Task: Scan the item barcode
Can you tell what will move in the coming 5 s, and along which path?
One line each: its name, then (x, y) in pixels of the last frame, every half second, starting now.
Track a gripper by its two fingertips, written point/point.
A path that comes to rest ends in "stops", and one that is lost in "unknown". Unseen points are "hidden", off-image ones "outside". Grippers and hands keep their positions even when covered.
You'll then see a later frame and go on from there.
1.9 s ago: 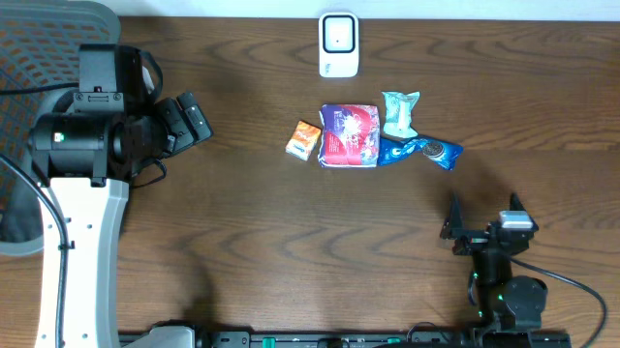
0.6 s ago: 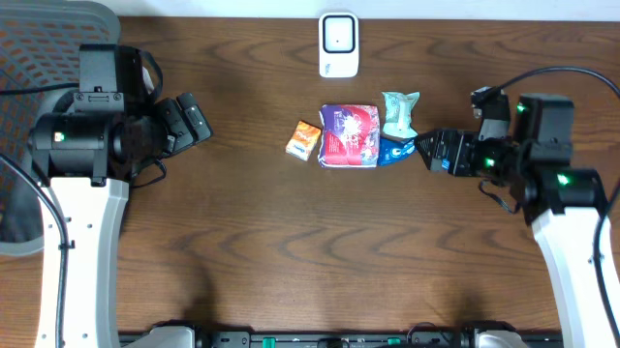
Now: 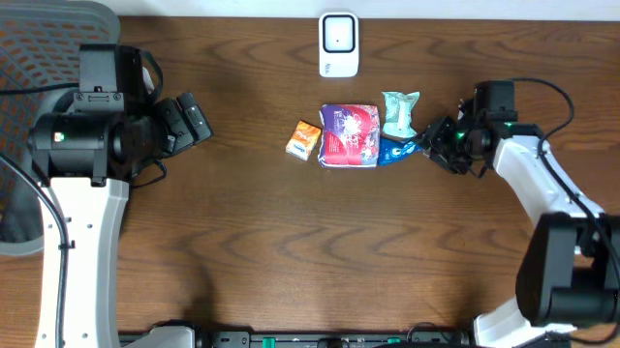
blue Oreo packet: (418, 149) (441, 146) (441, 146) (440, 140) (436, 128) (436, 124) (445, 126) (453, 128) (453, 122) stops
right gripper: (417, 144)/(418, 138) (449, 144)/(451, 138) (453, 132)/(455, 127) (448, 137)/(451, 130) (440, 114)/(443, 108) (435, 101)/(437, 96) (445, 110)/(447, 104) (455, 119)/(456, 111) (453, 139)/(455, 128) (453, 149)/(456, 136) (444, 133)/(445, 121)

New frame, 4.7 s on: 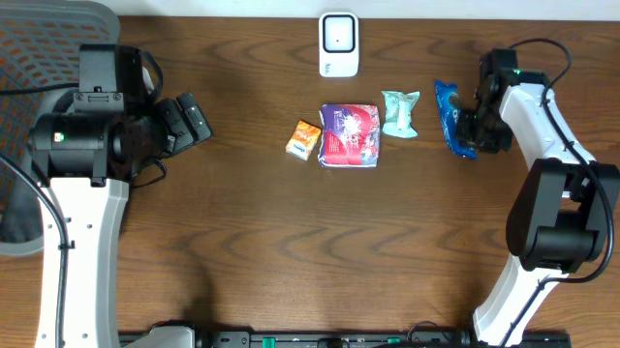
blue Oreo packet: (452, 119) (452, 119) (452, 119) (458, 119) (457, 119) (430, 120) (452, 129) (471, 137) (472, 132) (477, 113) (487, 131)
right gripper: (457, 136)/(458, 125) (435, 131)/(436, 118) (414, 126)/(415, 112) (430, 131)/(431, 119) (441, 132)/(442, 121) (426, 115)/(427, 110) (451, 129)/(453, 124) (496, 143)/(475, 126) (491, 158)/(466, 141) (468, 121)/(470, 115) (479, 135)/(472, 127)

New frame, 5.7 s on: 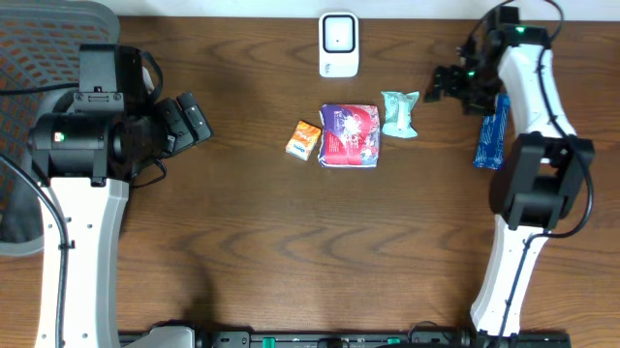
mint green packet: (399, 114) (398, 114) (393, 114) (393, 114) (399, 123) (399, 124) (399, 124) (398, 125) (418, 130) (434, 135) (437, 135)
right gripper: (463, 112)/(426, 99) (420, 111)/(395, 103) (406, 103)/(400, 97) (400, 108)/(393, 101) (407, 128)/(404, 118) (395, 120)/(389, 114) (392, 124)/(383, 118) (388, 128)/(376, 123) (405, 132)/(390, 128) (422, 121)/(403, 115) (396, 127)/(373, 121)

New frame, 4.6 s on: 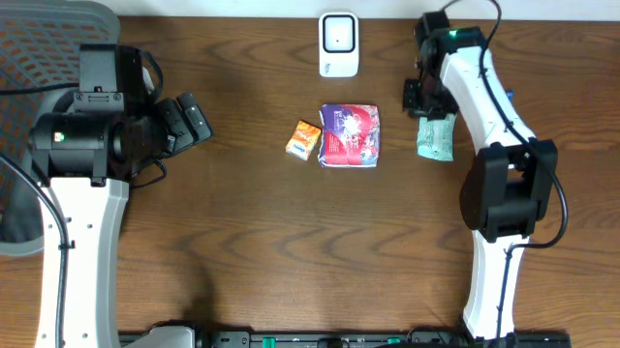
purple and red square pack: (349, 135) (348, 135) (356, 131) (378, 121) (387, 116) (357, 129) (352, 140) (352, 140) (359, 135) (375, 128) (378, 128)
right gripper: (425, 118)/(405, 111) (391, 130)/(370, 123) (378, 135)/(363, 130) (377, 131)/(366, 128) (366, 134)/(358, 131) (348, 133)/(336, 132) (381, 108)/(361, 108) (382, 137)/(367, 133) (383, 135)/(378, 130) (400, 132)/(395, 125) (399, 122)/(377, 113)

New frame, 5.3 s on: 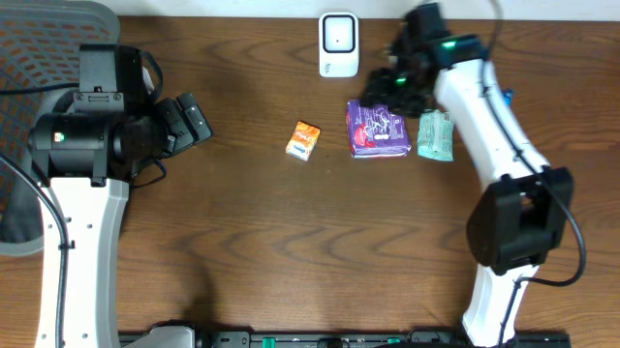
purple and red square pack: (378, 128) (378, 128) (378, 128) (378, 128) (378, 128) (378, 128) (378, 128) (379, 128) (418, 119) (436, 117) (435, 121)
right gripper: (395, 114)/(361, 103) (324, 142)/(295, 142) (430, 112)/(395, 101) (425, 129)/(395, 119) (405, 142)/(378, 135) (401, 147)/(376, 142) (396, 140)/(381, 134) (399, 140)/(391, 134) (384, 147)/(375, 140) (405, 147)/(389, 138) (453, 141)/(426, 130)

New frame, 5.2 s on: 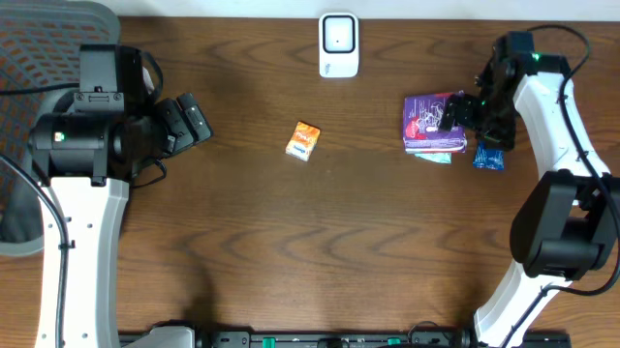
purple and red square pack: (434, 123) (432, 120) (430, 90) (388, 112) (376, 121) (372, 122) (356, 107) (339, 64) (378, 47) (471, 88) (565, 129)
right gripper: (472, 138)/(441, 127) (455, 139)/(444, 133) (417, 128)/(412, 119) (353, 160)/(344, 154) (375, 135)/(357, 131) (404, 107)/(383, 104) (373, 105)/(368, 101) (354, 69)/(350, 64) (387, 56)/(383, 51) (477, 80)/(472, 73) (567, 104)/(561, 95)

